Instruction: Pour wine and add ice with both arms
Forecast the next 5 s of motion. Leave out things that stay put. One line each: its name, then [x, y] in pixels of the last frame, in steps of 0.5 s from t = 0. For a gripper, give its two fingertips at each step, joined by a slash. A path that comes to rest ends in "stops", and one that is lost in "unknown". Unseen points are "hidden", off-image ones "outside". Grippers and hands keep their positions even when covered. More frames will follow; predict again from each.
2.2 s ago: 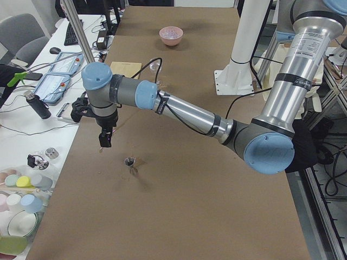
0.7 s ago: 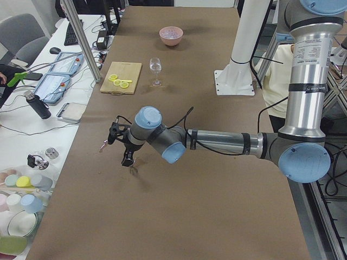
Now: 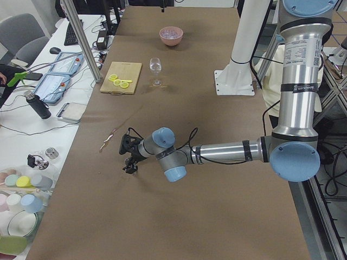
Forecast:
steel jigger: [131, 166] [131, 166] [131, 166] [131, 166] [131, 166] [131, 166] [130, 165] [129, 164] [128, 161] [127, 147] [120, 126]
robot's left gripper: [124, 170]/[128, 153] [127, 170]/[130, 154] [129, 173]/[133, 158] [131, 174]/[134, 159] [130, 174]/[134, 160] [129, 172]/[132, 161] [129, 170]/[130, 163] [129, 170]/[130, 166] [129, 167]/[130, 163] [126, 151]/[127, 148] [117, 133]/[118, 130]
robot's right gripper: [163, 13]/[165, 8] [164, 20]/[167, 15] [164, 27]/[166, 21] [162, 30]/[164, 25] [166, 30]/[168, 25] [168, 35]/[170, 30] [166, 38]/[168, 33] [166, 39]/[167, 34] [166, 39]/[167, 35] stops

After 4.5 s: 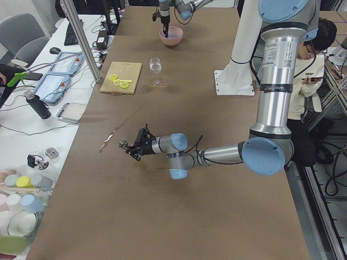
steel jigger: [127, 148] [120, 127] [119, 107] [129, 89] [142, 73] [151, 61] [152, 60] [153, 59] stops
robot's left gripper: [126, 152]/[128, 149] [117, 134]/[119, 131] [115, 109]/[117, 106] [125, 93]/[127, 91] [140, 70]/[141, 69] [149, 64]/[150, 63] [150, 64]/[150, 64] [150, 62]/[150, 62] stops

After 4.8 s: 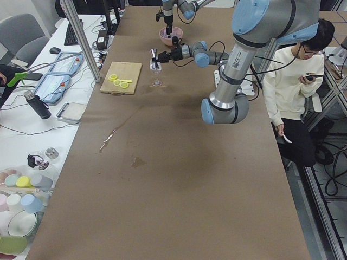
steel jigger: [155, 58] [155, 58] [155, 58] [155, 59] [154, 60] [154, 55] [149, 57] [137, 76] [123, 106] [109, 136] [107, 146]
robot's left gripper: [152, 61]/[152, 62] [152, 61]/[152, 62] [152, 61]/[152, 63] [152, 61]/[152, 63] [151, 62]/[152, 64] [151, 57]/[151, 58] [147, 56]/[148, 57] [134, 80]/[135, 80] [116, 108]/[117, 107] [105, 146]/[106, 143] [102, 148]/[104, 145]

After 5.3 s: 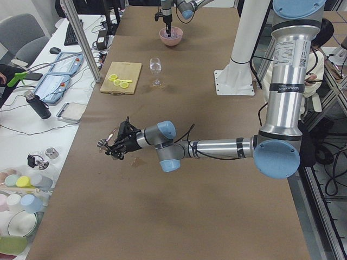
steel jigger: [108, 148] [118, 149] [127, 150] [134, 150] [136, 150] stops
clear ice cube: [169, 37] [169, 37] [169, 37] [169, 37] [169, 37] [169, 37] [168, 33] [168, 30] [164, 32] [160, 36] [153, 42]
robot's left gripper: [106, 153]/[107, 150] [119, 153]/[120, 150] [128, 152]/[129, 149] [131, 154]/[131, 152] [132, 154]/[133, 150] [134, 154]/[136, 146] [137, 156]/[141, 144] [142, 162]/[146, 149] [156, 170]/[160, 156] [152, 176]/[156, 158] [127, 165]/[131, 147]
robot's right gripper: [169, 38]/[169, 37] [169, 38]/[169, 37] [169, 39]/[170, 36] [169, 40]/[170, 36] [169, 40]/[170, 37] [169, 39]/[170, 38] [168, 37]/[169, 36] [167, 31]/[168, 30] [164, 32]/[165, 30] [160, 37]/[161, 36] [152, 43]/[153, 41]

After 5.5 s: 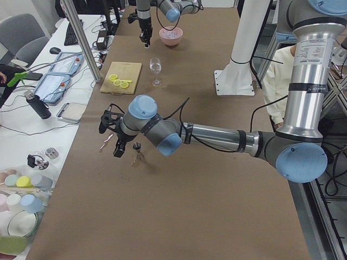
clear ice cube: [147, 47] [147, 56] [150, 58] [153, 59] [154, 60] [155, 65] [156, 70] stops
robot's left gripper: [116, 154]/[121, 136] [118, 152]/[123, 135] [115, 147]/[121, 130] [113, 144]/[119, 127] [112, 152]/[117, 134] [109, 155]/[115, 137] stops
robot's right gripper: [146, 48]/[148, 46] [145, 57]/[147, 55] [147, 58]/[149, 56] [152, 60]/[153, 58] [153, 62]/[154, 60] [152, 62]/[155, 59] [146, 56]/[152, 50] [137, 38]/[141, 32] [137, 22]/[139, 17] [143, 13]/[144, 8] [154, 11]/[154, 7]

